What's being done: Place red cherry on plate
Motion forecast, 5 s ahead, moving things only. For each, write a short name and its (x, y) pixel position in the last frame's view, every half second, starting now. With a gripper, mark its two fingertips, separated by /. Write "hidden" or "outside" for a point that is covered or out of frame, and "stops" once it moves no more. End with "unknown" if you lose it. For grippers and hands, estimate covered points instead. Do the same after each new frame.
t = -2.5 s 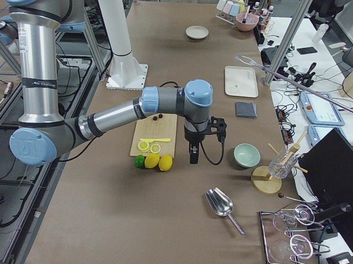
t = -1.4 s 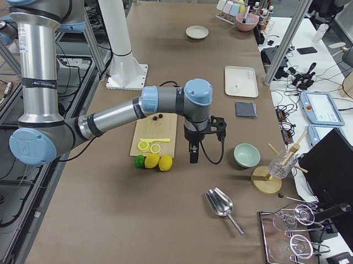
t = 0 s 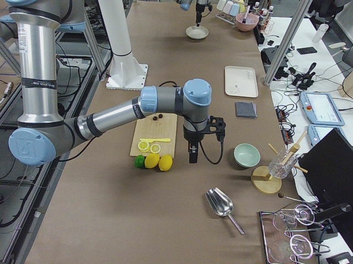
round cream plate: (197, 32) (197, 32) (197, 32) (196, 33) (196, 35) (195, 37) (190, 48) (185, 60) (183, 66) (182, 68) (182, 71)
robot's left gripper: (196, 25)/(197, 28) (195, 26)/(195, 29) (194, 28)/(195, 30) (194, 29)/(194, 29) (195, 27)/(195, 27) (191, 32)/(191, 32) (184, 48)/(184, 48) (178, 58)/(178, 58) (172, 60)/(173, 61) (167, 66)/(167, 66) (175, 65)/(175, 65)
robot's right gripper: (192, 144)/(192, 162) (190, 144)/(191, 163) (189, 143)/(189, 162) (189, 143)/(189, 161) (188, 142)/(188, 160) (186, 142)/(186, 161) (187, 141)/(188, 159) stops

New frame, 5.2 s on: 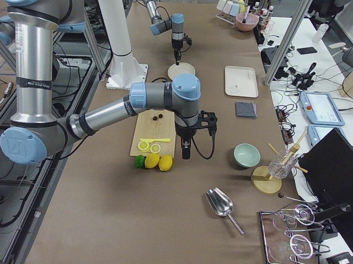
robot's left gripper: (177, 66)/(177, 66) (179, 69)/(179, 69) (181, 63)/(184, 66) (188, 37)/(192, 39) (185, 16)/(186, 19) (187, 3)/(186, 7) outside/(191, 3) outside/(193, 2) stops
robot's right gripper: (186, 140)/(186, 158) (186, 140)/(186, 159) (186, 142)/(186, 160) (186, 143)/(186, 161) (185, 148)/(185, 167) (192, 152)/(192, 170) (203, 134)/(203, 151) (191, 106)/(190, 118) (167, 103)/(165, 113) (156, 109)/(154, 119) (153, 113)/(151, 123)

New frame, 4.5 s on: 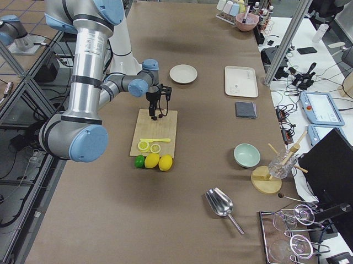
pair of dark red cherries: (158, 117) (158, 117) (158, 117) (158, 117) (158, 118) (159, 118) (160, 119) (161, 113) (162, 107) (164, 100) (166, 84)
robot's right gripper: (156, 109)/(154, 119) (153, 113)/(151, 123) (152, 114)/(151, 122) (152, 116)/(152, 120) (157, 112)/(156, 117) (161, 113)/(160, 119) (162, 116)/(161, 122) (162, 119)/(162, 119) (161, 116)/(161, 116) (167, 98)/(167, 98) (170, 83)/(170, 83)

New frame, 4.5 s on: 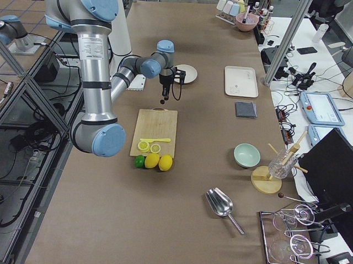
pair of dark red cherries: (164, 100) (166, 84) (167, 68) (171, 61) (177, 62) (183, 65) (187, 71) (184, 73) (180, 74) stops
robot's left gripper: outside/(193, 1) outside/(194, 2) (195, 0)/(196, 5) (197, 3)/(197, 8) (197, 0)/(197, 5) outside/(197, 4) outside/(197, 3) outside/(198, 1) stops
robot's right gripper: (167, 98)/(167, 99) (170, 84)/(170, 84) (172, 66)/(172, 67) (171, 57)/(171, 57) (180, 61)/(180, 61) (184, 62)/(184, 62) (190, 70)/(190, 70) (188, 70)/(188, 70) (184, 73)/(184, 73) (181, 64)/(181, 71) (182, 65)/(183, 74)

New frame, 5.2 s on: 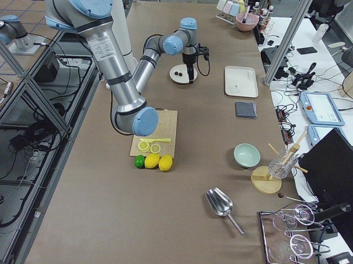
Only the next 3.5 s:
robot's left gripper: outside outside outside/(200, 1) outside outside outside outside outside
robot's right gripper: (189, 75)/(191, 84) (208, 106)/(209, 119) (205, 124)/(207, 140) (193, 133)/(195, 149) (189, 143)/(192, 160) (187, 147)/(189, 166) (187, 145)/(190, 164) (189, 143)/(193, 161)

